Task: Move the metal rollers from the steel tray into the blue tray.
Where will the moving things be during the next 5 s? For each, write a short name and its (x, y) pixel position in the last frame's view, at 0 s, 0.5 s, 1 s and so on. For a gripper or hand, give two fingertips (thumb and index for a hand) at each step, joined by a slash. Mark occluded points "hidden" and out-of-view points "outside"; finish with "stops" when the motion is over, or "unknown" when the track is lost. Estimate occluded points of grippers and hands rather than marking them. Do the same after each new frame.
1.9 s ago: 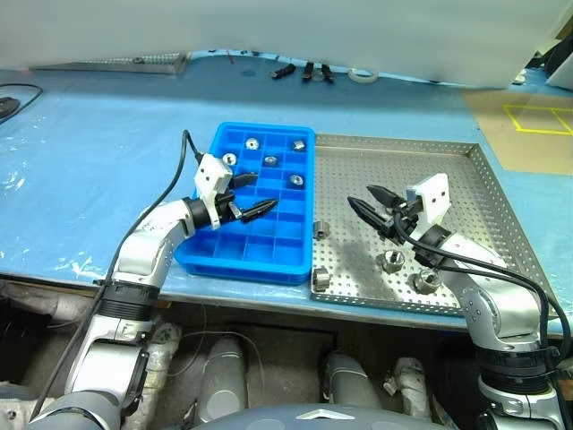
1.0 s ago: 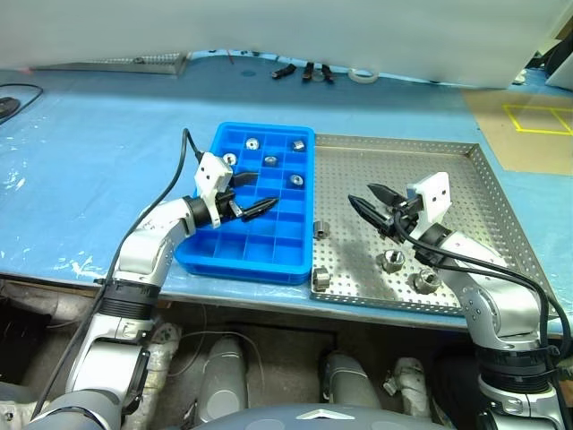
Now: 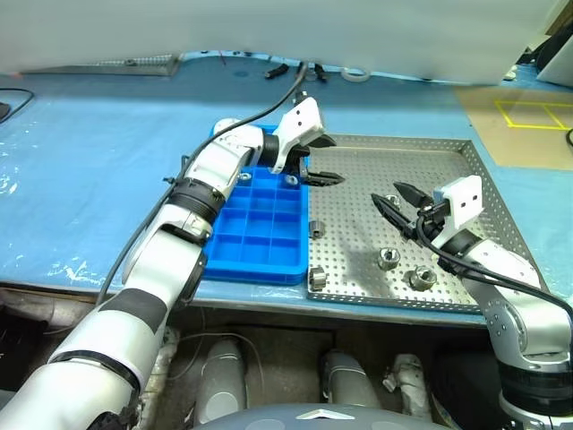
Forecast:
metal roller: (317, 229) (315, 229) (306, 231) (297, 232) (292, 233) (292, 229) (297, 229) (271, 213) (245, 196) (229, 188) (226, 193)
metal roller: (389, 259) (385, 259) (375, 254) (364, 250) (362, 246) (362, 246) (365, 249) (382, 257) (398, 264) (408, 268) (405, 267)
metal roller: (423, 279) hidden hidden hidden hidden hidden hidden hidden hidden (438, 293) (438, 291)
metal roller: (317, 279) (316, 279) (309, 278) (302, 277) (297, 276) (297, 276) (300, 277) (313, 280) (325, 283) (333, 285) (331, 283)
metal roller: (391, 203) (389, 202) (377, 199) (365, 196) (358, 193) (358, 194) (364, 194) hidden hidden hidden hidden
left gripper: (345, 179)/(337, 144) (333, 224)/(337, 193) (318, 232)/(322, 202) (302, 240)/(308, 212) (291, 241)/(297, 220) (290, 235)/(296, 224) (303, 229)/(307, 216) (278, 211)/(277, 200) (253, 193)/(246, 185) (242, 183)/(229, 174) (259, 183)/(238, 165)
right gripper: (371, 193)/(393, 183) (359, 217)/(381, 209) (355, 222)/(378, 213) (351, 227)/(374, 218) (341, 232)/(363, 222) (335, 245)/(355, 235) (332, 240)/(351, 227) (316, 221)/(332, 205) (299, 203)/(313, 184) (290, 192)/(302, 173) (298, 196)/(311, 176)

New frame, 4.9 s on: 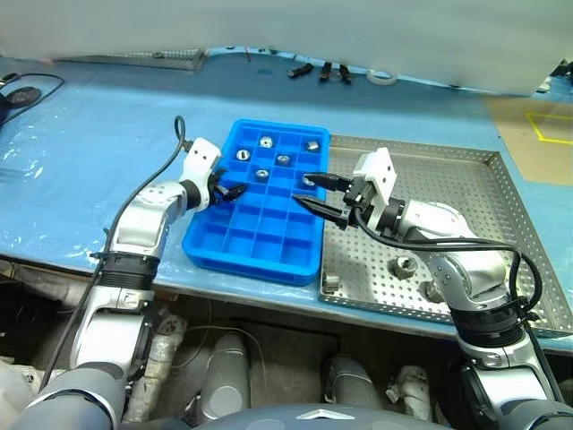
metal roller: (226, 193) (227, 193) hidden (192, 206) (182, 210) (176, 213) (172, 215) (173, 214) hidden hidden hidden
metal roller: (405, 267) (406, 267) (379, 254) (375, 252) (367, 248) (363, 246) (361, 245) (341, 208) (268, 195) (224, 209) (213, 224)
metal roller: (437, 291) (441, 290) (412, 272) (406, 269) (398, 264) (393, 260) (389, 258) (392, 259) (420, 279) (432, 290) (431, 290)
metal roller: (330, 283) (331, 284) (311, 279) (307, 278) (301, 277) (297, 277) (294, 277) (295, 276) (318, 281) (330, 283) (328, 282)
metal roller: hidden hidden (373, 197) hidden hidden hidden (353, 190) (353, 191) hidden hidden hidden
left gripper: (248, 185)/(227, 169) (302, 173)/(285, 150) (332, 232)/(336, 203) (370, 248)/(371, 217) (370, 255)/(370, 223) (366, 257)/(365, 228) (363, 257)/(361, 233) (347, 219)/(342, 198) (279, 204)/(269, 187) (237, 216)/(224, 198) (232, 230)/(214, 209)
right gripper: (291, 195)/(304, 176) (324, 197)/(339, 179) (363, 216)/(386, 205) (378, 223)/(403, 214) (387, 227)/(415, 219) (391, 228)/(419, 221) (393, 229)/(422, 222) (375, 208)/(402, 198) (322, 188)/(341, 171) (285, 185)/(297, 164) (283, 183)/(296, 163)

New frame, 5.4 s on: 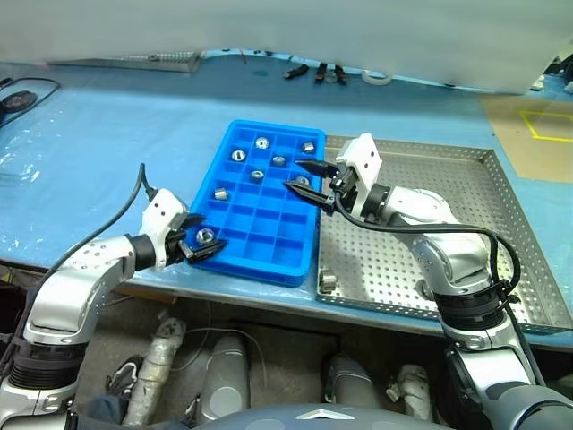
metal roller: (220, 193) (206, 197) (189, 202) (166, 213) (137, 233) (113, 250) (111, 252) (130, 238) hidden (232, 191) hidden
metal roller: (205, 236) (194, 244) (178, 253) (158, 267) (134, 291) (115, 311) (113, 313) (119, 307) (223, 239) hidden hidden
metal roller: (430, 289) (420, 281) (409, 271) (390, 259) (369, 250) (352, 243) (345, 232) (312, 186) (261, 194) (241, 216) (243, 219)
metal roller: (327, 281) (318, 280) (308, 278) (297, 277) hidden hidden hidden (271, 272) (334, 281) stops
metal roller: hidden hidden (369, 196) hidden hidden (303, 187) (299, 187) hidden hidden hidden hidden
left gripper: (227, 241)/(206, 218) (281, 241)/(266, 213) (351, 244)/(344, 211) (377, 262)/(376, 228) (369, 261)/(363, 231) (362, 259)/(352, 234) (357, 245)/(347, 224) (331, 198)/(326, 180) (281, 199)/(270, 185) (261, 221)/(250, 207) (259, 221)/(246, 205)
right gripper: (282, 182)/(295, 161) (321, 192)/(340, 176) (371, 206)/(396, 195) (410, 260)/(440, 253) (412, 277)/(443, 273) (414, 288)/(444, 286) (404, 263)/(434, 257) (370, 201)/(397, 187) (314, 186)/(329, 167) (297, 193)/(310, 172) (297, 195)/(310, 175)
human hand: outside outside (419, 182)/(403, 176) (397, 190)/(378, 180) (441, 245)/(435, 234) (476, 287)/(478, 276) (470, 282)/(473, 271) outside outside outside outside

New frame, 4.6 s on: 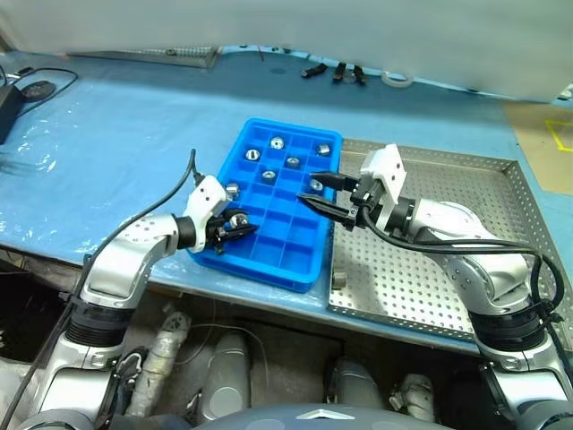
metal roller: hidden hidden (212, 236) hidden hidden hidden (192, 245) stops
metal roller: (238, 221) (244, 219) (247, 214) hidden hidden (221, 223) (228, 220) (229, 220) hidden hidden hidden
metal roller: (338, 279) (337, 278) (335, 277) (325, 274) (315, 271) (312, 269) (317, 270) stops
metal roller: hidden hidden hidden hidden (386, 205) (385, 205) (393, 209) stops
left gripper: (258, 227)/(248, 212) (259, 220)/(246, 203) (263, 215)/(243, 194) (297, 209)/(280, 185) (330, 203)/(318, 176) (327, 202)/(319, 174) (313, 202)/(303, 174) (316, 202)/(305, 174) (300, 222)/(295, 191) (283, 242)/(285, 209) (283, 245)/(283, 212)
right gripper: (296, 195)/(309, 174) (297, 195)/(310, 175) (298, 195)/(311, 176) (338, 202)/(355, 187) (377, 209)/(400, 199) (371, 211)/(392, 198) (369, 211)/(389, 198) (373, 219)/(394, 208) (353, 250)/(365, 232) (332, 280)/(336, 255) (324, 286)/(330, 256)

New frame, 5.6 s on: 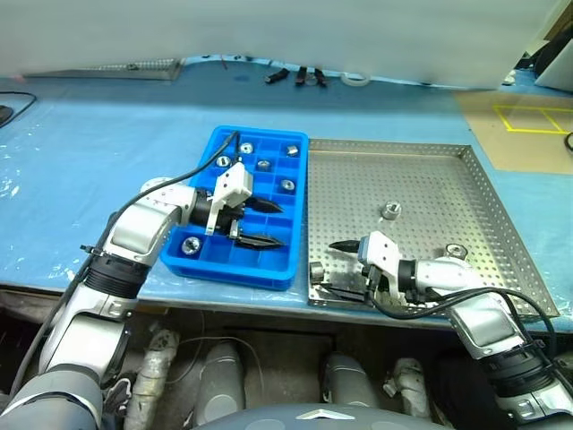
metal roller: hidden hidden hidden hidden (225, 190) (233, 188) (235, 187) (228, 189) hidden (191, 202) (189, 203)
metal roller: (191, 245) (191, 245) (191, 245) (192, 245) (205, 239) (216, 234) (218, 233) (212, 234) hidden (178, 252) (177, 253)
metal roller: hidden hidden hidden (228, 223) (242, 218) (252, 215) (254, 214) (249, 216) hidden (215, 224) (213, 225)
metal roller: (316, 272) (319, 257) (322, 238) (325, 219) (289, 195) (283, 194) (284, 202) (277, 200) (264, 203) hidden hidden
metal roller: (391, 211) hidden hidden hidden hidden (425, 221) (425, 221) (414, 218) (398, 212) (383, 205) (372, 212)
left gripper: (286, 244)/(284, 211) (284, 238)/(281, 205) (280, 229)/(276, 196) (277, 220)/(271, 188) (232, 212)/(213, 187) (225, 219)/(203, 195) (232, 216)/(210, 193) (258, 201)/(239, 178) (315, 191)/(299, 165) (360, 197)/(344, 170) (371, 208)/(355, 180)
right gripper: (320, 285)/(328, 245) (317, 270)/(324, 236) (317, 250)/(323, 223) (317, 231)/(321, 211) (283, 207)/(289, 186) (278, 206)/(285, 187) (277, 209)/(289, 182) (304, 184)/(324, 156) (360, 184)/(383, 175) (402, 200)/(425, 201) (415, 208)/(439, 212)
human hand: outside outside outside outside outside outside outside outside outside (396, 185)/(379, 174) (384, 205)/(371, 193)

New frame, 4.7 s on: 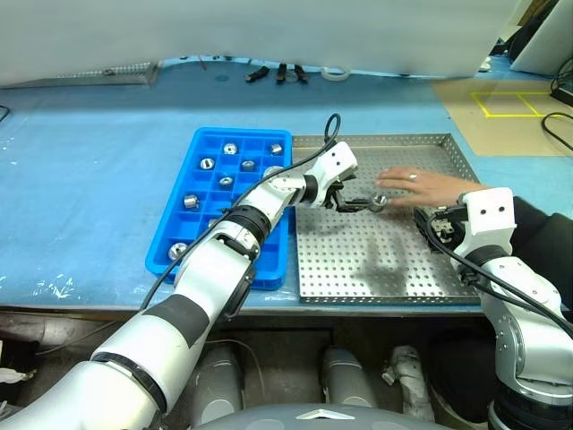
metal roller: (178, 252) (176, 254) hidden hidden (187, 249) stops
metal roller: (215, 224) (212, 226) hidden hidden (222, 224) hidden hidden hidden hidden hidden (227, 223)
metal roller: (377, 202) (369, 218) (350, 254) (346, 260) (351, 261) (351, 265) (328, 261) (320, 257) (319, 257) (319, 255) (319, 242)
left gripper: (372, 204)/(355, 176) (371, 211)/(355, 183) (358, 213)/(347, 185) (337, 221)/(331, 191) (299, 241)/(298, 209) (299, 241)/(295, 208) (296, 236)/(292, 205) (295, 234)/(291, 203) (295, 233)/(290, 202) (292, 230)/(287, 200) (280, 217)/(273, 188)
right gripper: (414, 209)/(436, 211) (416, 208)/(441, 213) (401, 205)/(424, 209) (377, 209)/(400, 207) (345, 241)/(369, 219) (345, 267)/(363, 245) (340, 269)/(350, 257) (340, 271)/(348, 256) (328, 271)/(339, 247) (314, 263)/(324, 236) (312, 249)/(320, 230)
human hand: (396, 185)/(379, 174) (377, 219)/(365, 205) outside outside outside outside outside outside outside outside outside

